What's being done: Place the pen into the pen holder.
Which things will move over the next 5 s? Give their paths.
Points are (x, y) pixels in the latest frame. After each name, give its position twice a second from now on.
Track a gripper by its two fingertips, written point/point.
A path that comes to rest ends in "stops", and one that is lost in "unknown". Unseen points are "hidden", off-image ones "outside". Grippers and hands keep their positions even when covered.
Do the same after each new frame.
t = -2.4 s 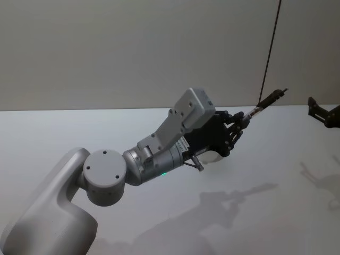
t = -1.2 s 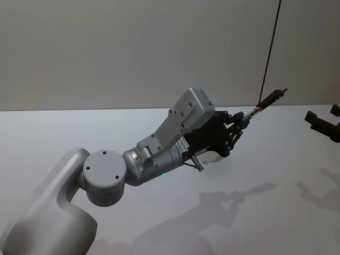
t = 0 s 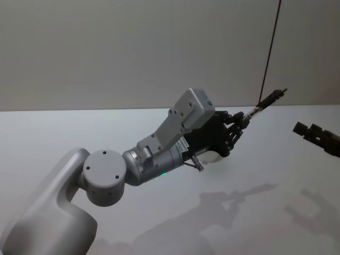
robot's right gripper: (296, 129)/(311, 128) (288, 126)/(304, 127) (281, 122)/(298, 122) (276, 112)/(294, 115) (267, 108)/(284, 114) (262, 106)/(277, 115) (265, 98)/(277, 109) (265, 96)/(276, 107) (264, 94)/(276, 105) (261, 92)/(273, 102) (260, 95)/(267, 100)

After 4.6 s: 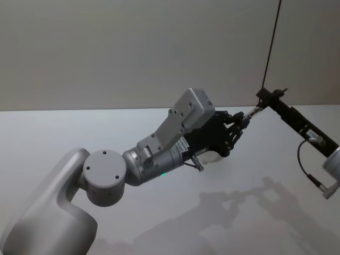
black pen: (256, 111) (256, 111) (256, 111) (257, 110) (259, 107) (262, 104) (268, 92) (267, 82) (253, 81) (242, 81) (237, 83)
robot's left gripper: (240, 119)/(244, 124) (240, 119)/(244, 124) (240, 119)/(244, 124) (238, 115)/(247, 127) (234, 108)/(254, 135) (231, 106)/(255, 138) stops
robot's right gripper: (261, 93)/(272, 102) (261, 95)/(266, 99) (265, 96)/(266, 97) (266, 95)/(268, 96) (267, 93)/(269, 95) (272, 86)/(275, 87) (279, 74)/(282, 75) (276, 65)/(279, 65) (258, 64)/(261, 64) (246, 65)/(249, 64) (241, 66)/(244, 65)

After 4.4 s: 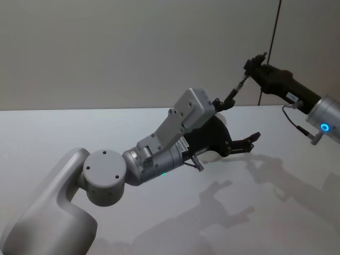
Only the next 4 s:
black pen: (243, 81) (238, 83) (234, 85) (229, 88) (227, 92) (226, 97) hidden hidden hidden
robot's right gripper: (247, 65)/(250, 64) (241, 65)/(244, 64) (236, 70)/(239, 68) (231, 72)/(234, 71) (227, 78)/(230, 77) (225, 82)/(229, 80) (218, 86)/(230, 79) (214, 88)/(235, 78) (214, 88)/(235, 78)

